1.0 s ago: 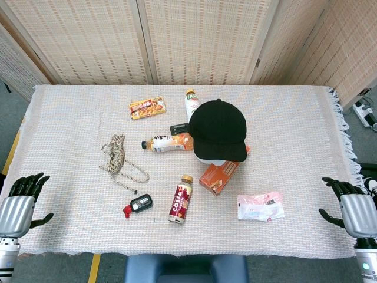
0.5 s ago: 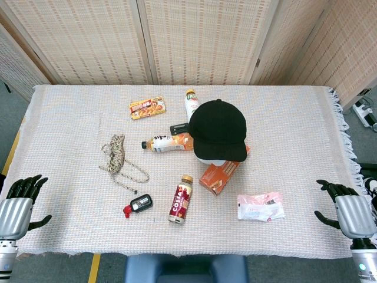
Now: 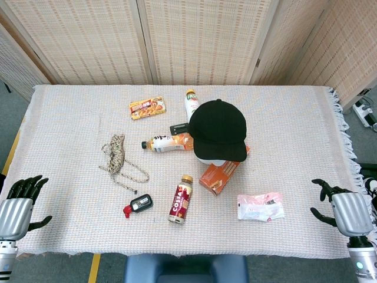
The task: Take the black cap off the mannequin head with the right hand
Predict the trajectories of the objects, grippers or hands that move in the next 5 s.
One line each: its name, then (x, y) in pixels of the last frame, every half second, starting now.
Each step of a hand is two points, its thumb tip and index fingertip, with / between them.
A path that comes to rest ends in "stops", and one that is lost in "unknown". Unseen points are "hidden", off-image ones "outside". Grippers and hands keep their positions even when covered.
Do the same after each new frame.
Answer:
black baseball cap: (219, 130) (219, 130) (219, 130) (219, 130) (219, 125) (232, 112) (253, 110) (272, 127) (278, 143) (275, 146) (276, 149)
left robot hand: (51, 217)/(48, 179) (51, 220)/(48, 182) (50, 221)/(48, 184) (50, 222)/(47, 185) (50, 222)/(47, 185) (52, 222)/(50, 184) (56, 222)/(55, 184) (59, 222)/(59, 184) stops
right robot hand: (312, 209)/(312, 181) (277, 189)/(273, 165) (252, 171)/(247, 146) (232, 160)/(229, 139) (235, 152)/(233, 134) (252, 133)/(250, 116) (272, 128)/(271, 112) (290, 141)/(287, 124) (295, 156)/(292, 139) (289, 164)/(286, 143) (289, 173)/(286, 134)

